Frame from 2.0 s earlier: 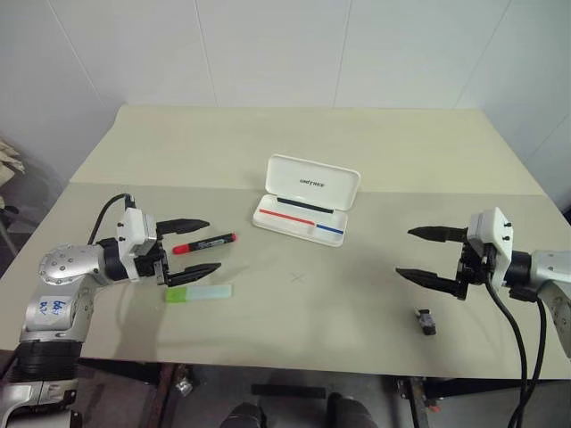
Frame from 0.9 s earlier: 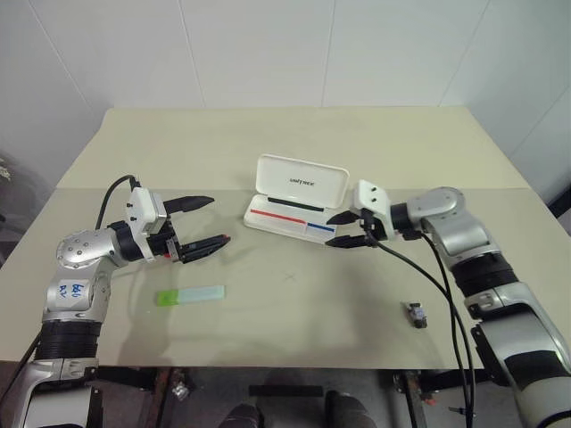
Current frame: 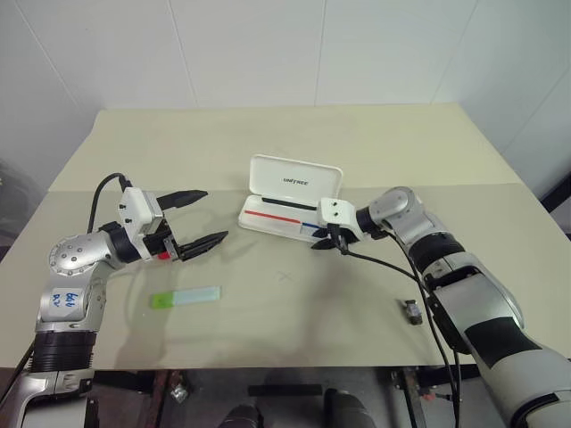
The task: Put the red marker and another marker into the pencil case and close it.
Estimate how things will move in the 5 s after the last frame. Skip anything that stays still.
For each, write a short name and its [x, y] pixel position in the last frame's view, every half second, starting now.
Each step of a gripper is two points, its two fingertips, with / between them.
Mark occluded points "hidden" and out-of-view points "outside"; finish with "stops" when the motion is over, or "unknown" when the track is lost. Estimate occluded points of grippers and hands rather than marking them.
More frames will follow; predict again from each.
white pencil case: [290, 200] [289, 204] [318, 226] [321, 239] [322, 243] [324, 243] stops
red and black marker: [191, 247] [189, 248] [191, 247] [193, 246] [194, 246] [195, 245] [196, 244] [197, 244] [199, 243] [217, 247] [273, 244]
left gripper: [209, 193]/[228, 232] [211, 195]/[230, 235] [211, 198]/[231, 238] [214, 202]/[234, 240] [206, 207]/[224, 244] [186, 214]/[203, 248] [167, 222]/[182, 253] [181, 229]/[193, 251] [193, 238]/[200, 249] [213, 244]/[216, 254] [270, 240]/[271, 251]
right gripper: [312, 235]/[310, 247] [317, 240]/[316, 247] [350, 262]/[349, 270] [353, 277]/[352, 285] [360, 268]/[360, 285] [374, 244]/[368, 271] [388, 220]/[377, 257] [393, 218]/[379, 256] [398, 218]/[382, 256] [399, 221]/[384, 258] [394, 230]/[378, 266]

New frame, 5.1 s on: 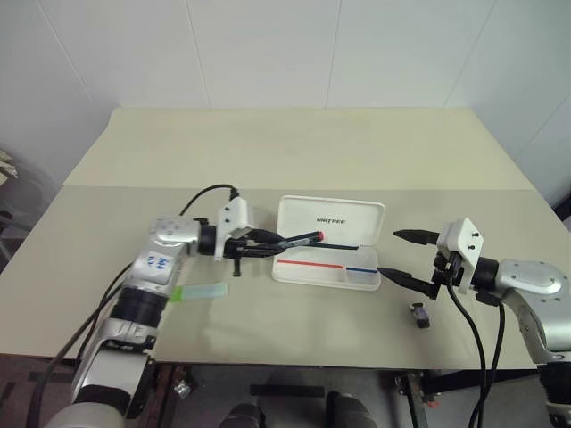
red and black marker: [288, 243] [324, 249] [321, 259] [314, 257] stops
green highlighter: [194, 292] [194, 292] [196, 292] [192, 293] [191, 293] [190, 293] [189, 292] [193, 284] [221, 264] [267, 251] [283, 259]
left gripper: [285, 239]/[286, 250] [319, 245]/[319, 255] [320, 238]/[323, 268] [307, 235]/[304, 277] [264, 250]/[262, 290] [233, 262]/[231, 298] [203, 274]/[200, 305] [204, 276]/[204, 292] [232, 257]/[233, 273] [276, 242]/[277, 261] [291, 245]/[291, 271]
right gripper: [393, 233]/[377, 268] [412, 238]/[392, 273] [412, 230]/[390, 266] [400, 220]/[381, 256] [392, 222]/[374, 257] [389, 224]/[372, 258] [385, 226]/[369, 260] [386, 226]/[370, 261] [386, 224]/[370, 260] [391, 233]/[377, 269] [395, 233]/[378, 269]

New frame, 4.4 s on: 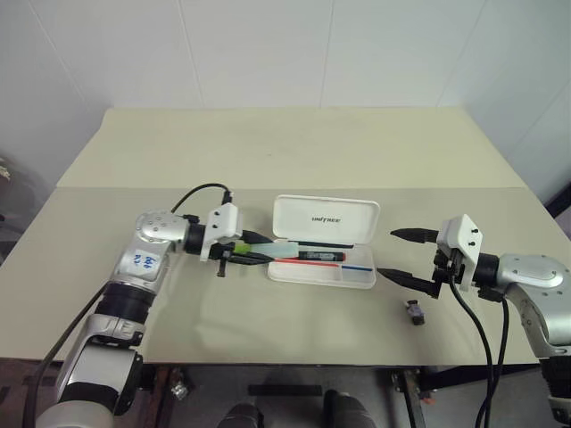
green highlighter: [264, 250] [280, 257] [295, 265] [308, 271] stops
small black and grey eraser: [415, 312] [415, 312] [415, 312] [415, 312] [416, 313] [416, 313] [414, 311] [418, 310] [409, 268] [364, 265] [355, 271]
left gripper: [273, 242]/[274, 259] [288, 245]/[288, 269] [303, 247]/[303, 279] [317, 250]/[317, 286] [280, 251]/[277, 293] [260, 255]/[257, 299] [260, 253]/[258, 299] [260, 249]/[258, 294] stops
right gripper: [390, 233]/[377, 269] [394, 233]/[378, 269] [398, 234]/[380, 269] [401, 235]/[381, 268] [417, 255]/[399, 290] [423, 276]/[404, 307] [421, 287]/[396, 309] [419, 298]/[404, 306] [406, 260]/[395, 267] [358, 258]/[352, 271] [347, 258]/[344, 277]

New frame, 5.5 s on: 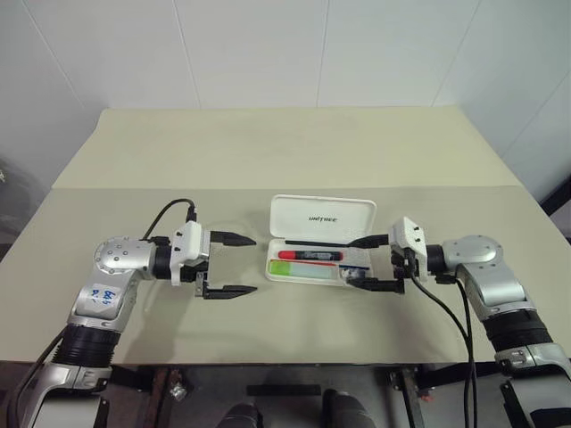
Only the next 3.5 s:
white pencil case: [320, 241] [320, 241] [323, 242] [323, 242] [326, 252] [325, 262] [322, 261] [319, 261]
left gripper: [257, 243]/[258, 288] [242, 230]/[244, 249] [245, 212]/[245, 215] [267, 200]/[267, 203] [290, 205]/[290, 208] [294, 263]/[294, 266] [306, 256]/[306, 259] [273, 239]/[273, 246]
right gripper: [346, 245]/[345, 282] [394, 218]/[385, 258] [401, 212]/[388, 250] [400, 212]/[384, 249] [397, 216]/[381, 252] [399, 219]/[382, 254] [394, 223]/[376, 258] [393, 218]/[375, 252]

